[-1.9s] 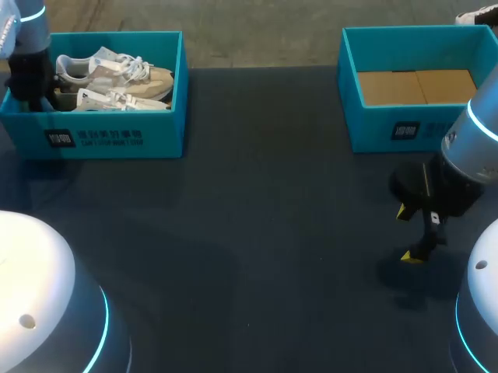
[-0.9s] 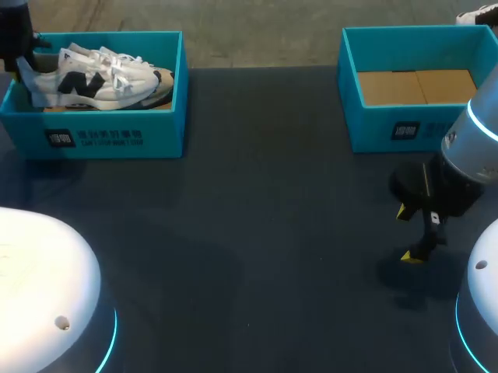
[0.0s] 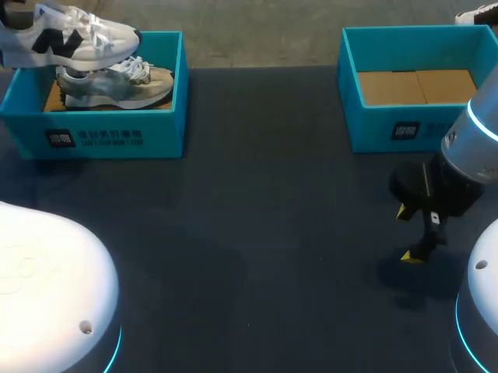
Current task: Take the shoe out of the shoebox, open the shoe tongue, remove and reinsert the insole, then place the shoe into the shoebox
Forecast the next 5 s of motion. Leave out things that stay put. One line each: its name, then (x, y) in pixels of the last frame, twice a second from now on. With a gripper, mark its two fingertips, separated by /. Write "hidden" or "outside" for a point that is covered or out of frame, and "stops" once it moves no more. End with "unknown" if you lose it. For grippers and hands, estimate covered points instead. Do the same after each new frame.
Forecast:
white sneaker with black logo: (66, 40) (64, 40) (86, 74) (109, 132) (125, 164) (140, 194) (166, 221) (201, 240) (225, 252) (244, 255) (263, 259)
robot's left gripper: outside outside (7, 72)/outside (28, 125)/(17, 123) (51, 169)/(41, 167) (54, 172)/(44, 170) (87, 205)/(77, 203) (119, 224)/(110, 222) (147, 240)/(138, 238) (172, 242)/(163, 240) (190, 247)/(181, 245)

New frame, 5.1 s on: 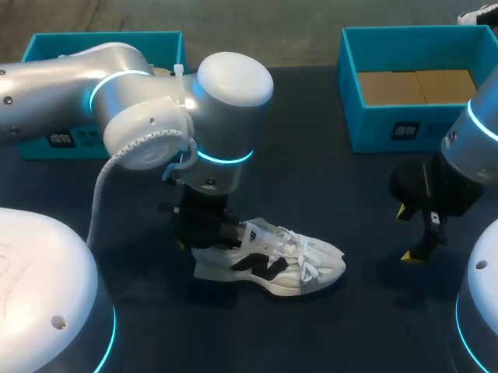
white sneaker with black logo: (267, 260) (273, 260) (278, 260) stops
robot's left gripper: (193, 247)/(184, 246) (201, 249)/(192, 248) (205, 252)/(197, 250) (207, 253)/(199, 252) (208, 253)/(200, 251) (223, 251)/(192, 243) (220, 240)/(174, 234) (190, 220)/(140, 228) (188, 219)/(139, 232) (175, 208)/(128, 230) (163, 206)/(128, 239)

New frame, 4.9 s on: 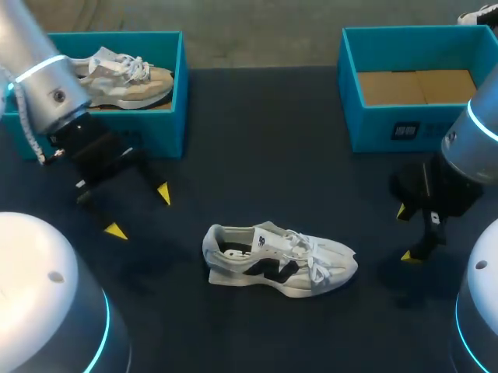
robot's left gripper: (165, 207)/(127, 238) (158, 206)/(135, 240) (158, 217)/(141, 252) (168, 221)/(154, 254) (150, 228)/(137, 262) (151, 233)/(137, 267) (162, 233)/(150, 268) (181, 228)/(174, 263) (183, 233)/(176, 268) (198, 231)/(191, 265) (209, 237)/(201, 270)

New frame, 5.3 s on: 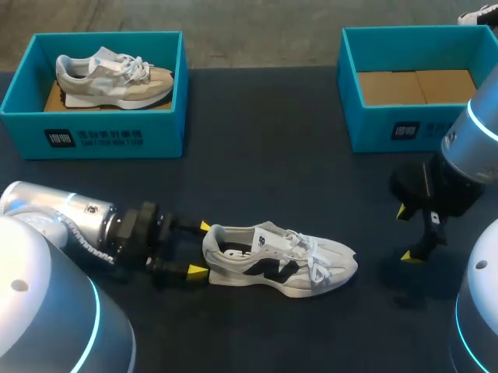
robot's left gripper: (215, 237)/(206, 270) (224, 240)/(216, 273) (230, 241)/(223, 275) (234, 242)/(228, 276) (233, 242)/(228, 276) (234, 242)/(230, 277) (240, 242)/(237, 276) stops
robot's right gripper: (407, 259)/(403, 222) (407, 259)/(403, 222) (407, 259)/(403, 222) (407, 259)/(403, 222) (407, 259)/(403, 222) (407, 259)/(403, 222) (407, 259)/(403, 222) (407, 259)/(403, 222) (407, 259)/(403, 222) (399, 245)/(406, 213) (342, 241)/(372, 219)

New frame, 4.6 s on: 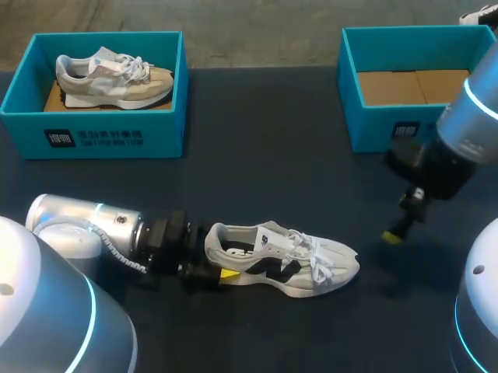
robot's right gripper: (391, 240)/(402, 211) (338, 241)/(372, 221) (318, 231)/(364, 226) (288, 231)/(337, 232) (273, 229)/(321, 226) (262, 236)/(307, 232) (249, 240)/(294, 234) (254, 247)/(296, 237) (262, 252)/(303, 238) (271, 250)/(312, 236) (283, 241)/(326, 232)

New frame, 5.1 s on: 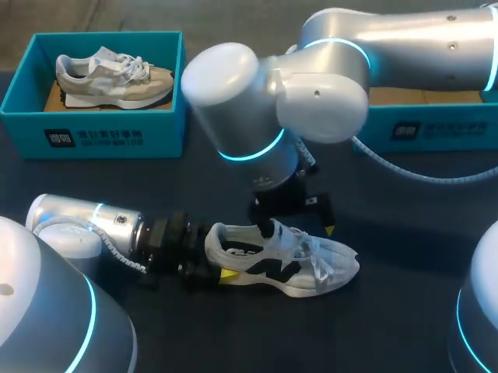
robot's right gripper: (282, 241)/(326, 233) (287, 241)/(310, 238) (288, 241)/(304, 239) (293, 240)/(294, 240) (313, 250)/(314, 250) (337, 251)/(338, 251) (343, 250)/(345, 250) (340, 253)/(352, 255) (322, 235)/(359, 240) (299, 217)/(343, 215) (286, 217)/(305, 204)

